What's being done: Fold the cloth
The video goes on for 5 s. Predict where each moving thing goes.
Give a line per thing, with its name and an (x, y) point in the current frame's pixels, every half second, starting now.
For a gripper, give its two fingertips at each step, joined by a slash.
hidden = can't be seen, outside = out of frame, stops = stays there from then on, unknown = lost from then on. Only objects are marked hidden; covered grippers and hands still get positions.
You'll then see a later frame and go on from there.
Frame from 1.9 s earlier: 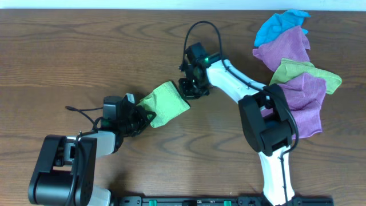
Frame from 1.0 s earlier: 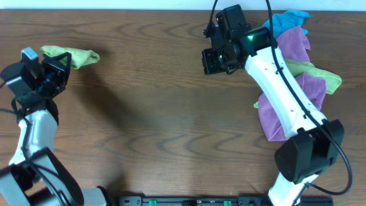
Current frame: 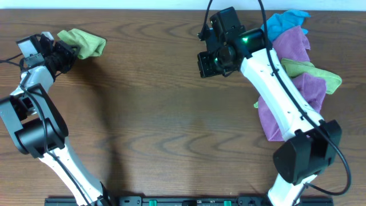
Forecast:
folded green cloth: (82, 44) (82, 54) (82, 55) (82, 55) (83, 55) (83, 54) stops
robot's left gripper: (78, 50)/(79, 46) (70, 73)/(75, 53) (67, 42)/(68, 41) (82, 53)/(82, 52) (85, 60)/(85, 60) (89, 59)/(89, 59) (92, 57)/(93, 57) (77, 48)/(78, 47) (72, 58)/(72, 57) (77, 92)/(77, 91) (74, 148)/(89, 145)
robot's right gripper: (202, 69)/(202, 69) (200, 70)/(200, 70) (199, 68)/(199, 68) (199, 67)/(199, 67) (191, 69)/(191, 69) (191, 68)/(191, 68) (191, 69)/(191, 69) (192, 71)/(192, 71) (198, 73)/(198, 73) (246, 94)/(246, 94) (265, 151)/(277, 146)

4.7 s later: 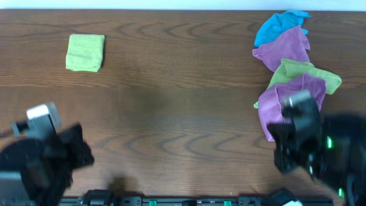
robot's left gripper: (79, 126)/(80, 126) (67, 153)/(102, 146) (71, 161)/(105, 154) (58, 162)/(96, 157) (81, 146)/(114, 145) (95, 140)/(124, 140) (100, 144)/(127, 144) (100, 145)/(127, 144) (96, 144)/(124, 142) stops
robot's right gripper: (267, 127)/(267, 127) (256, 157)/(289, 143) (256, 159)/(290, 145) (256, 160)/(290, 145) (256, 159)/(290, 145) (256, 159)/(289, 145) (256, 160)/(289, 145) (256, 159)/(289, 145) (256, 159)/(289, 145) (256, 159)/(290, 145) (257, 132)/(290, 129)

